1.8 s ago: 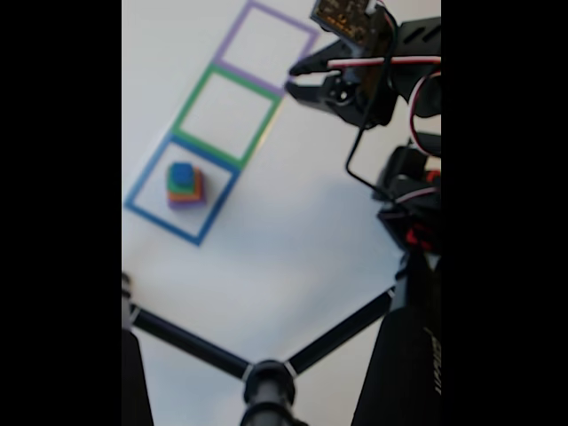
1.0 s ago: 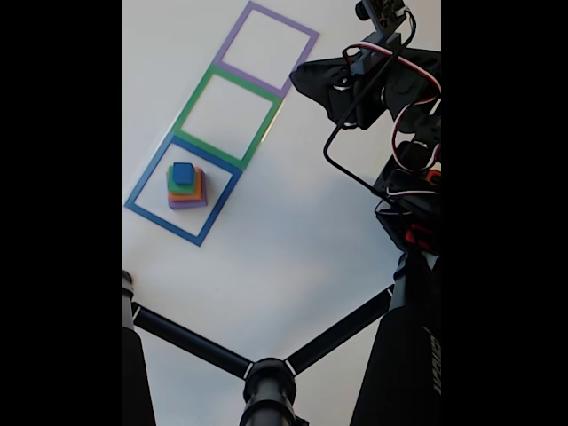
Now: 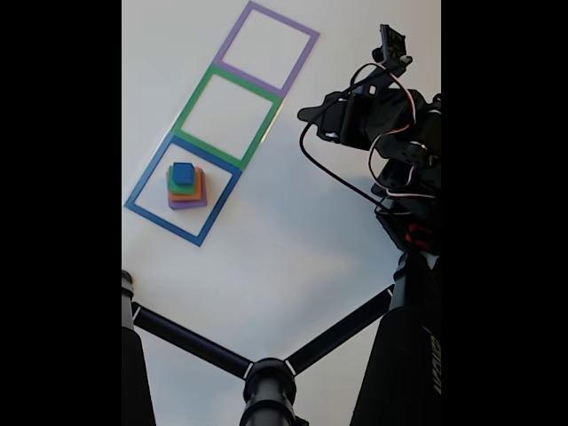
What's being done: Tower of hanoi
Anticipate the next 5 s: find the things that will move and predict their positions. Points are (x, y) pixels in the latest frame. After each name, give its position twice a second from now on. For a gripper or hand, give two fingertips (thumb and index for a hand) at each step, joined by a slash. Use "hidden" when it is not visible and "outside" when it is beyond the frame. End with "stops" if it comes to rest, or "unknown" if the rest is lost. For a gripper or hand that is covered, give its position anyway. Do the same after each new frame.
black robot gripper: (298, 114)/(304, 116) (305, 127)/(310, 128) (310, 138)/(314, 138) (312, 142)/(317, 142) (312, 142)/(317, 142) (311, 145)/(316, 145) (310, 148)/(314, 148) stops

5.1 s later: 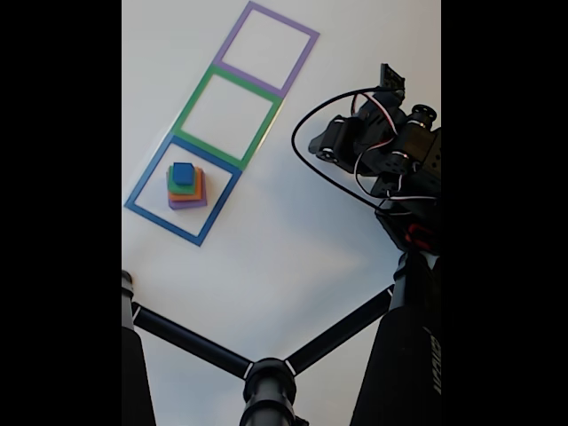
small blue cube: (183, 174) (183, 174) (183, 174) (183, 174) (192, 157) (240, 72) (269, 22) stops
green block: (182, 180) (182, 180) (182, 180) (182, 180) (191, 164) (236, 81) (265, 33) stops
orange block: (185, 184) (185, 184) (185, 184) (185, 184) (193, 168) (238, 88) (265, 42) stops
large purple block: (186, 188) (186, 188) (186, 188) (186, 188) (195, 173) (238, 96) (265, 51) stops
human hand: outside outside outside outside (218, 170)/(173, 173) (260, 98)/(219, 86) (286, 55)/(247, 36) (287, 54)/(248, 39) (291, 45)/(247, 29) (298, 33)/(247, 12) outside

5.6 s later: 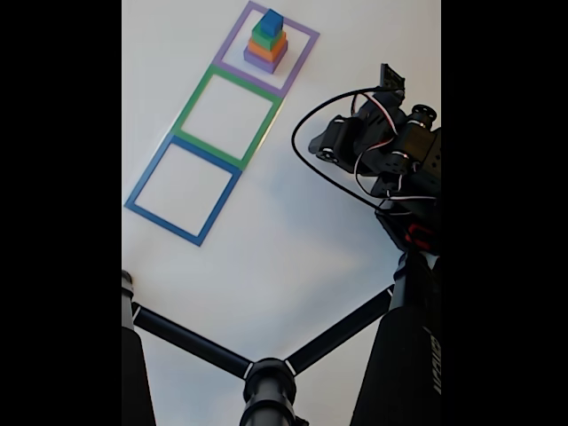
black robot gripper: (309, 149)/(313, 149) (309, 149)/(313, 149) (308, 150)/(313, 150) (304, 140)/(309, 141) (291, 79)/(297, 80) (290, 23)/(296, 20) (302, 4)/(313, 0) (286, 12)/(315, 0) (272, 22)/(308, 0) (257, 31)/(301, 0) (246, 35)/(290, 0)

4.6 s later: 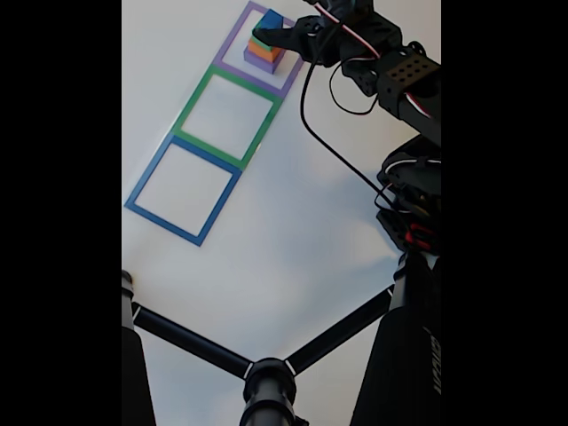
small blue cube: (272, 22) (272, 22) (272, 22) (272, 22) (269, 16) (267, 10) (264, 4) (278, 16) (283, 29) (260, 50) (249, 78)
black robot gripper: (254, 33)/(299, 0) (244, 35)/(288, 0) (241, 41)/(282, 4) (240, 43)/(275, 12) (243, 34)/(273, 8) (247, 25)/(271, 4) (251, 15)/(269, 0) (264, 31)/(283, 9) (270, 47)/(288, 19) (248, 65)/(264, 39) (237, 90)/(251, 67)

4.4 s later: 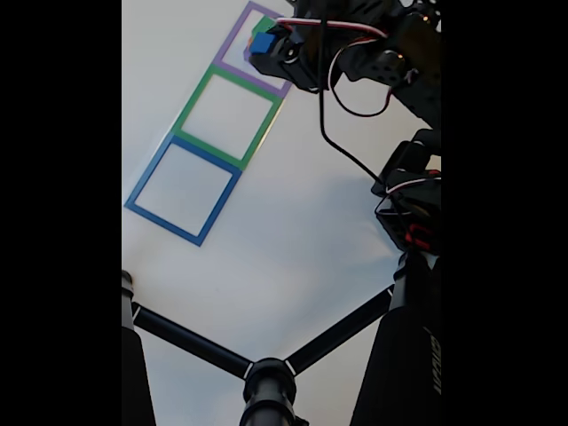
small blue cube: (263, 44) (251, 72) (240, 101) (234, 111) stops
black robot gripper: (250, 59)/(267, 33) (240, 85)/(254, 61) (229, 110)/(241, 90) (222, 121)/(234, 100) (219, 121)/(235, 93) (233, 91)/(245, 71) (283, 57)/(290, 45) (316, 40)/(325, 29) (283, 48)/(309, 21) (245, 54)/(285, 14) (234, 49)/(275, 9)

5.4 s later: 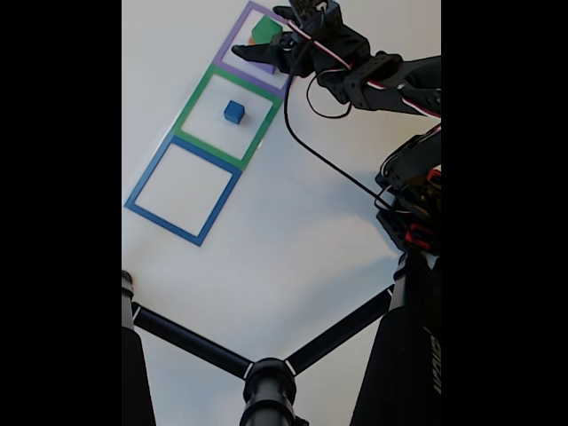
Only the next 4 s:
green block: (267, 34) (267, 34) (267, 34) (266, 34) (263, 35) (262, 34) (261, 33) (270, 60) (268, 98)
black robot gripper: (233, 49)/(273, 10) (233, 51)/(273, 13) (233, 52)/(272, 15) (242, 51)/(274, 23) (248, 46)/(272, 27) (248, 48)/(272, 24) (248, 49)/(272, 22) (258, 80)/(282, 42) (259, 122)/(274, 77)

